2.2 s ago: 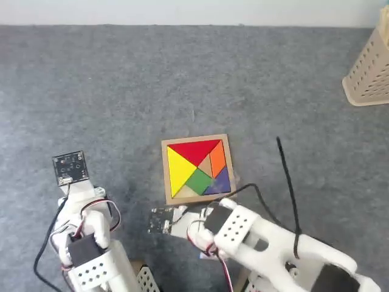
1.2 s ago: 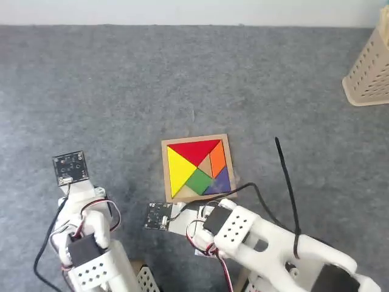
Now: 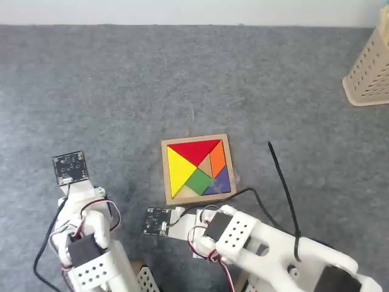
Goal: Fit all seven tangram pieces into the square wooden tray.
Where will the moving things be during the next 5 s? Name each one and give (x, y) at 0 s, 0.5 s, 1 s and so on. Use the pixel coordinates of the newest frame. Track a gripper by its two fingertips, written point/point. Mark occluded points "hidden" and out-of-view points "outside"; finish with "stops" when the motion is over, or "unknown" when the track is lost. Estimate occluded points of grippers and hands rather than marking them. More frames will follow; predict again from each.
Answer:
right gripper: (199, 240)/(201, 229) (195, 225)/(197, 214) (191, 209)/(192, 199) (182, 192)/(182, 181) (185, 195)/(184, 184) (185, 194)/(184, 183) (183, 194)/(186, 184) (182, 195)/(187, 185) (181, 195)/(189, 186) (181, 195)/(191, 185) (193, 192)/(203, 183)

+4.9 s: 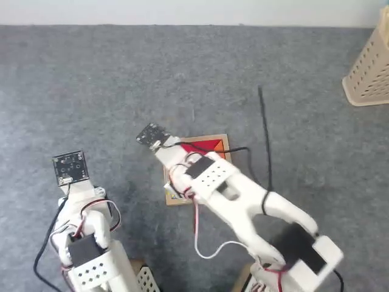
right gripper: (184, 193)/(193, 182) (231, 191)/(241, 184) (262, 196)/(270, 194) (277, 199)/(284, 198) stops

